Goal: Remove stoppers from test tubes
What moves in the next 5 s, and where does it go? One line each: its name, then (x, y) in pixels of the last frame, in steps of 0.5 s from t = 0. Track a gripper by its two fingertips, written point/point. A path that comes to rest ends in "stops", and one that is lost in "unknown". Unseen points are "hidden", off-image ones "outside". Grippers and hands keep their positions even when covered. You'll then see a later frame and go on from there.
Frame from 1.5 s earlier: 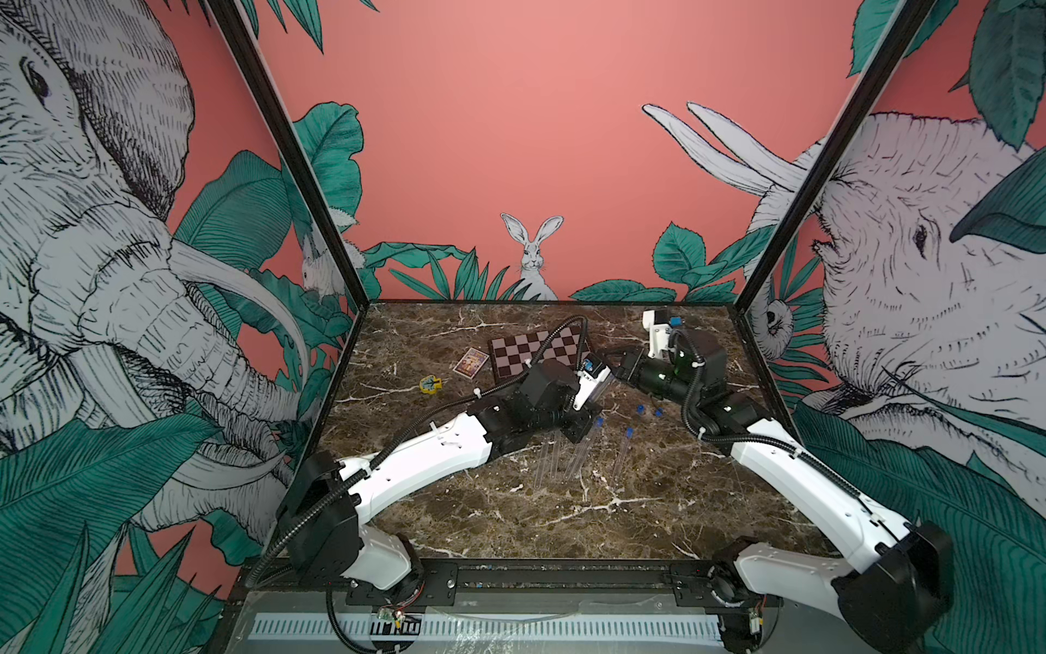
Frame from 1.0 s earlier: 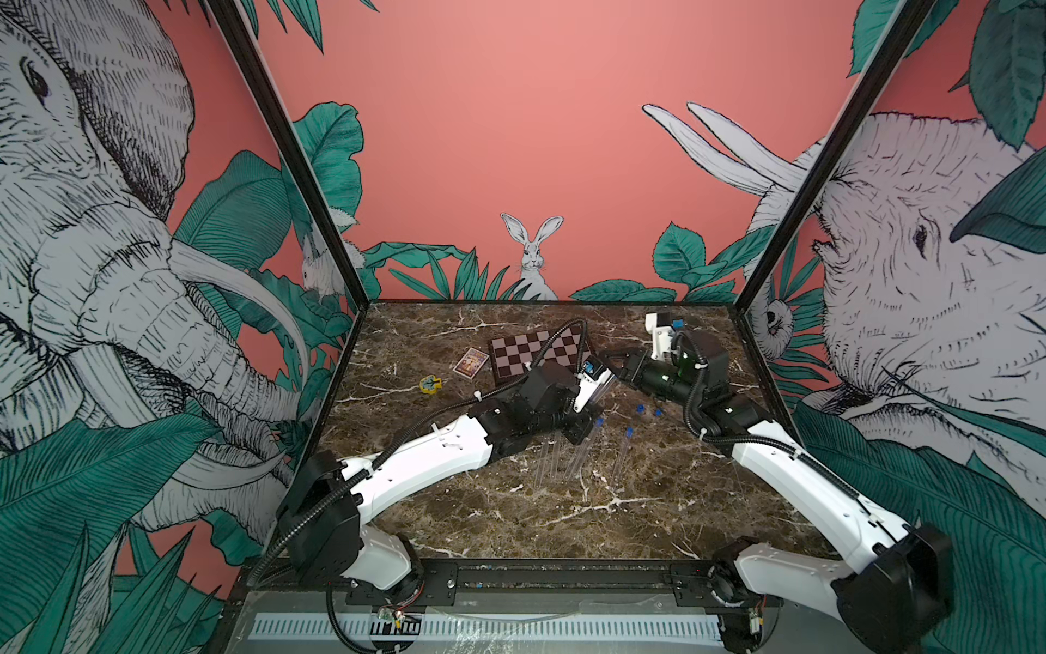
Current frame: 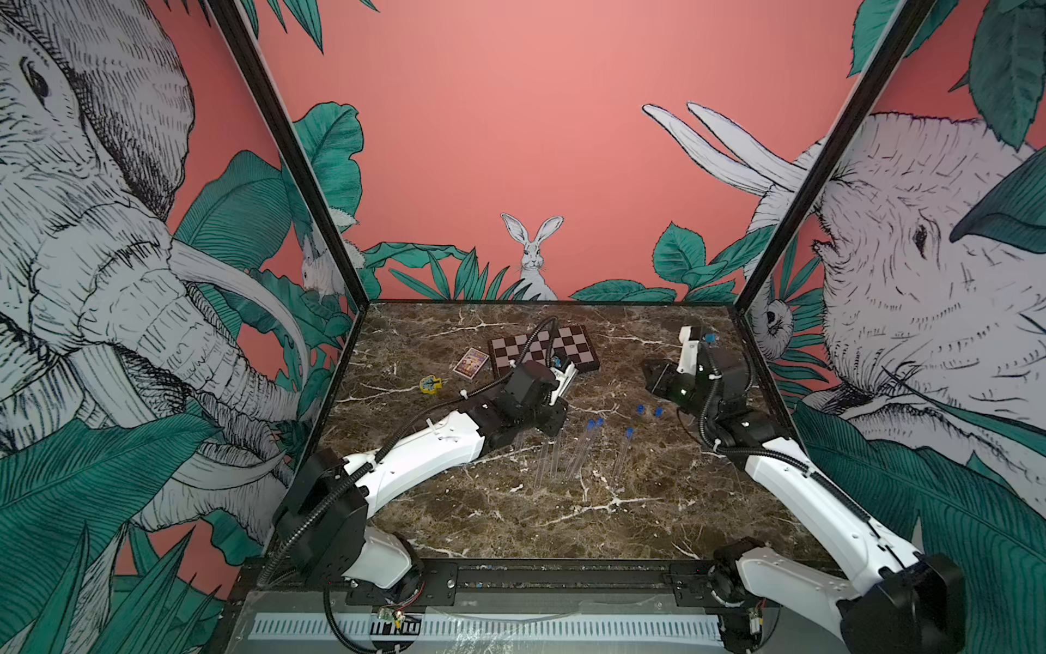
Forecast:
clear test tube: (559, 391) (552, 394) (544, 397) (544, 397) (544, 397) (544, 404) (541, 425) (535, 440) (534, 444) stops
robot's left gripper: (562, 403)/(566, 405) (547, 408)/(551, 410) (546, 409)/(550, 410) (546, 409)/(550, 411) (545, 409)/(549, 411) (544, 409)/(548, 411) (546, 423)/(550, 424) (537, 423)/(541, 425) (533, 425)/(541, 428) (531, 423)/(543, 427) (544, 397)/(555, 402)
robot's right gripper: (642, 361)/(646, 363) (655, 419)/(659, 421) (651, 418)/(655, 420) (649, 417)/(654, 419) (645, 414)/(652, 417) (645, 401)/(654, 405) (667, 372)/(678, 376) (674, 378)/(685, 382) stops

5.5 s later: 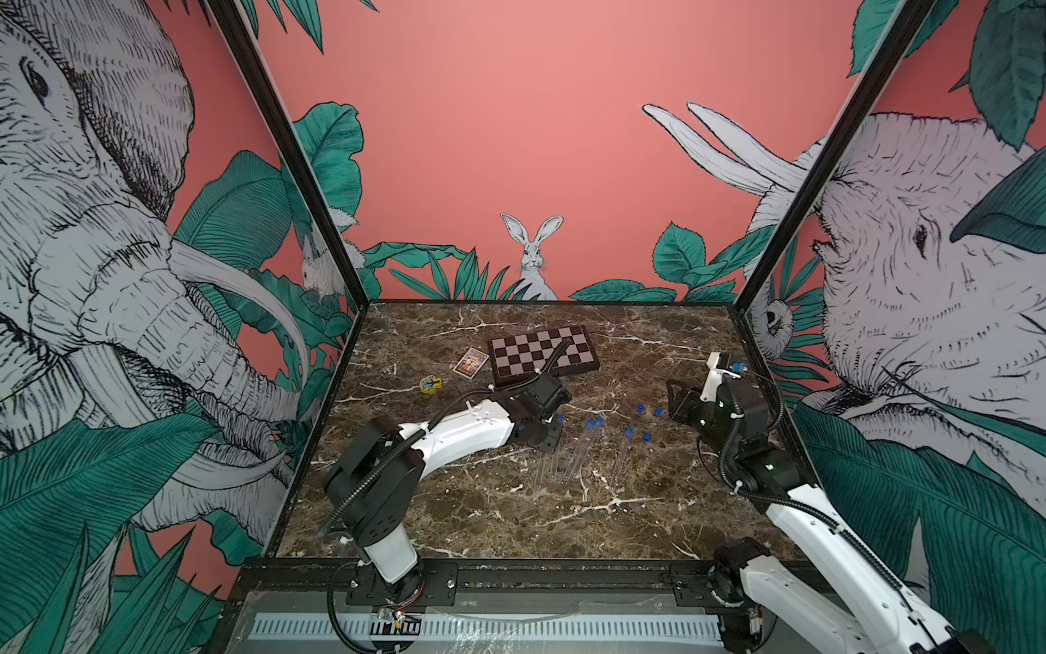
clear test tube: (544, 461) (544, 461) (544, 457) (544, 450) (560, 404) (571, 392) (574, 392) (577, 391) (587, 388) (588, 390) (591, 396)
blue stopper: hidden hidden hidden hidden (572, 380) (584, 369) (590, 367) (593, 366) (606, 363) (609, 367) (612, 373)
robot's left gripper: (541, 435)/(551, 439) (537, 450)/(548, 454) (541, 450)/(546, 452) (541, 444)/(545, 445) (559, 400)/(563, 402) (573, 397)/(576, 399) (577, 399)/(581, 401) (573, 396)/(587, 404) (584, 398)/(594, 404) (591, 404)/(595, 407) (592, 413)/(596, 416)
robot's right gripper: (669, 381)/(681, 385) (669, 382)/(681, 386) (669, 382)/(681, 386) (665, 381)/(676, 385) (629, 379)/(641, 382) (591, 375)/(604, 377) (577, 379)/(586, 380) (578, 375)/(581, 375) (591, 369)/(594, 370) (593, 370)/(602, 372) (602, 352)/(612, 356)

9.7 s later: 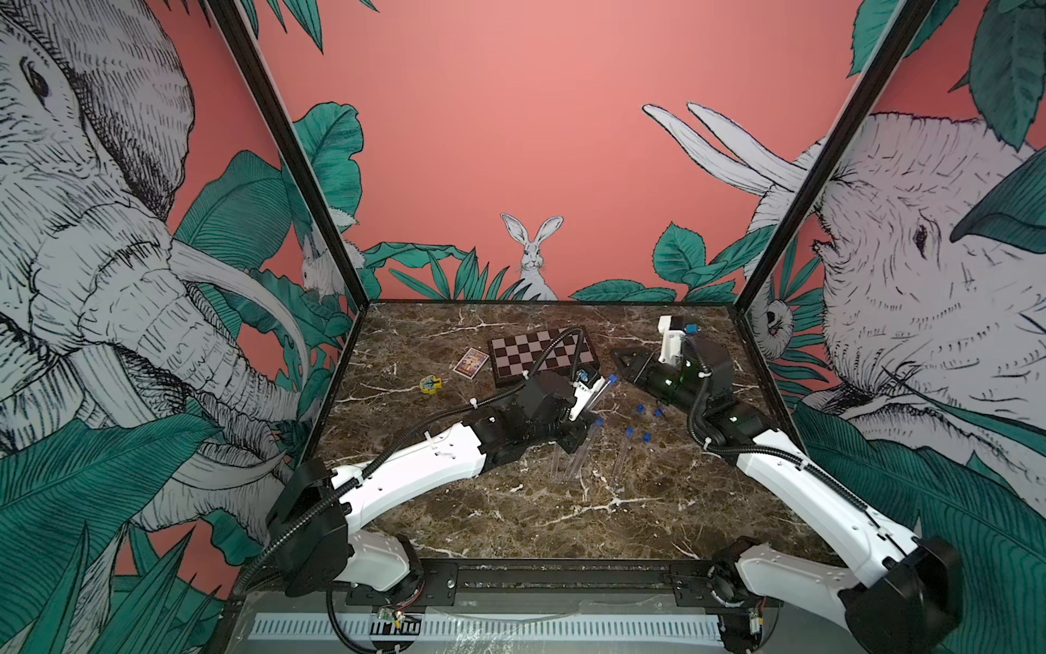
clear test tube: (593, 402) (592, 401) (591, 401) (590, 401) (590, 399) (588, 397) (588, 397) (588, 397) (578, 396) (559, 398) (550, 414)
blue stopper: (615, 381) (614, 379) (613, 377) (611, 376) (611, 375) (610, 373) (612, 373) (615, 373) (638, 420) (703, 474) hidden
robot's left gripper: (590, 414)/(594, 417) (589, 415)/(593, 418) (589, 415)/(593, 419) (589, 415)/(593, 418) (589, 415)/(592, 418) (586, 411)/(590, 415) (585, 410)/(589, 414) (586, 408)/(590, 411) (583, 410)/(587, 413) (554, 413)/(558, 415) (553, 422)/(557, 424)
robot's right gripper: (611, 351)/(616, 355) (598, 356)/(603, 360) (594, 359)/(598, 362) (592, 359)/(594, 361) (590, 359)/(592, 361) (591, 354)/(593, 357) (589, 356)/(592, 357) (598, 351)/(601, 352) (618, 349)/(619, 350) (650, 389)/(651, 389) (662, 390)/(663, 391)

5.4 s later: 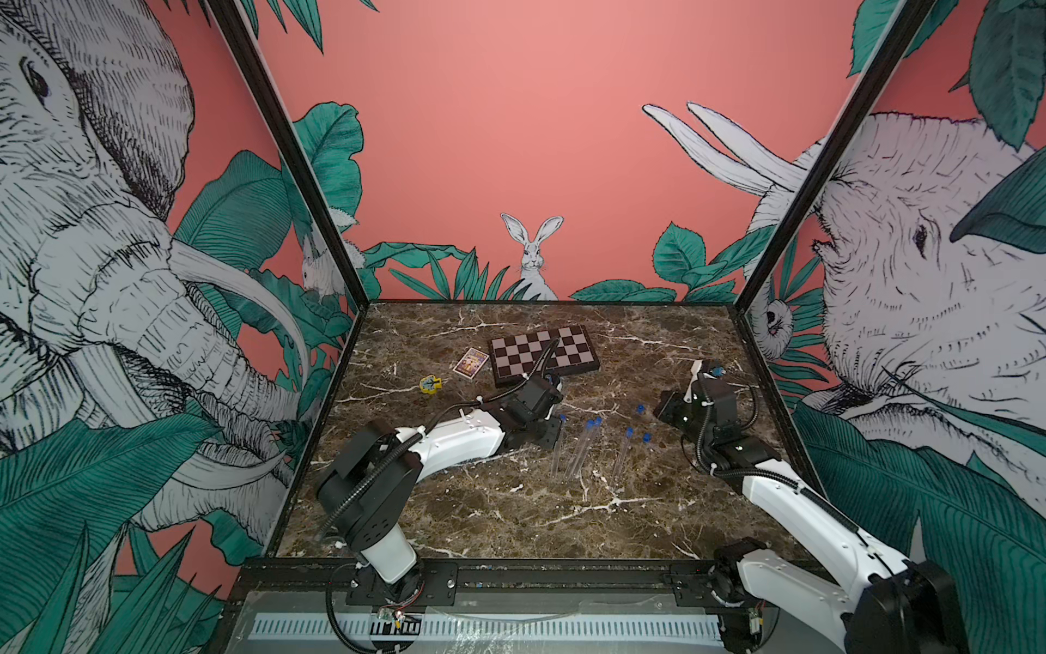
clear test tube: (546, 422) (544, 431) (541, 440) stops
robot's left gripper: (548, 426)/(552, 427) (543, 438)/(547, 439) (543, 435)/(547, 436) (542, 434)/(548, 436) (539, 433)/(548, 436) (538, 432)/(552, 437) (560, 400)/(575, 406) (558, 429)/(571, 433) (551, 443)/(563, 447) stops
robot's right gripper: (663, 393)/(664, 393) (663, 397)/(664, 398) (663, 397)/(664, 398) (663, 397)/(664, 398) (665, 397)/(666, 398) (663, 398)/(664, 398) (654, 401)/(655, 402) (635, 399)/(641, 402) stops

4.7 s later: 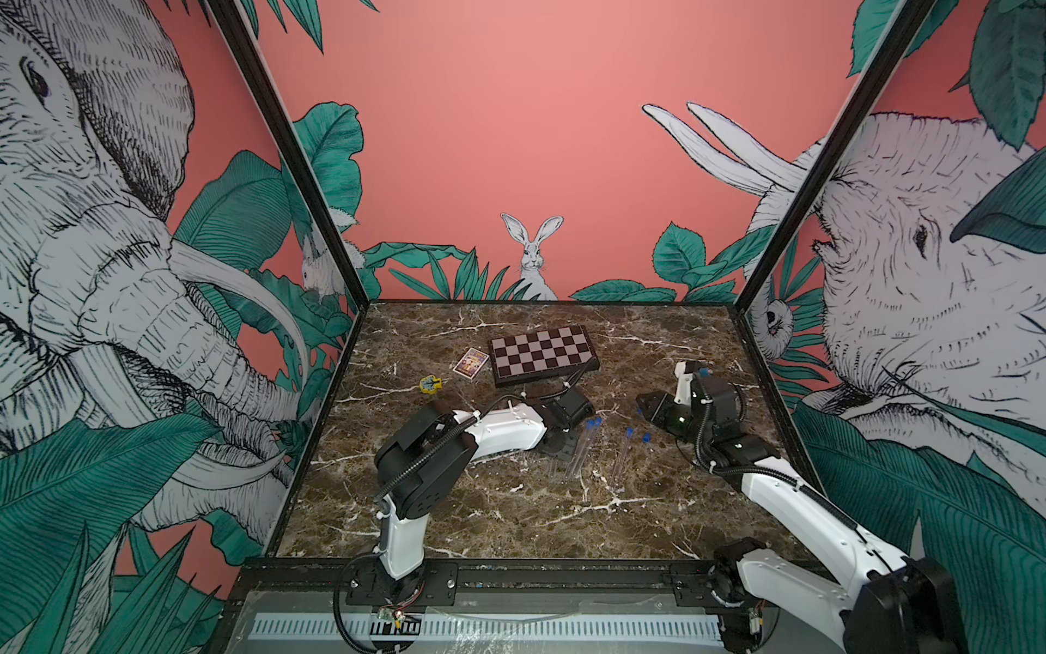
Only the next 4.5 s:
clear test tube with blue stopper: (556, 451) (558, 440) (576, 396) (582, 387) (580, 386) (579, 386) (580, 387) (583, 389) (589, 394) (592, 397)
robot's left gripper: (553, 445)/(561, 448) (556, 443)/(560, 444) (574, 398)/(578, 400) (574, 396)/(578, 398) (575, 396)/(579, 398) (573, 395)/(581, 400) (573, 392)/(586, 399) (584, 397)/(588, 400) (589, 412)/(593, 414) (593, 413)/(596, 416)
robot's right gripper: (637, 397)/(643, 401) (635, 397)/(643, 402) (614, 383)/(625, 389) (590, 378)/(603, 381) (581, 373)/(592, 377) (579, 368)/(582, 369) (584, 364)/(586, 365) (586, 365)/(592, 367) (604, 347)/(616, 353) (597, 357)/(606, 363)

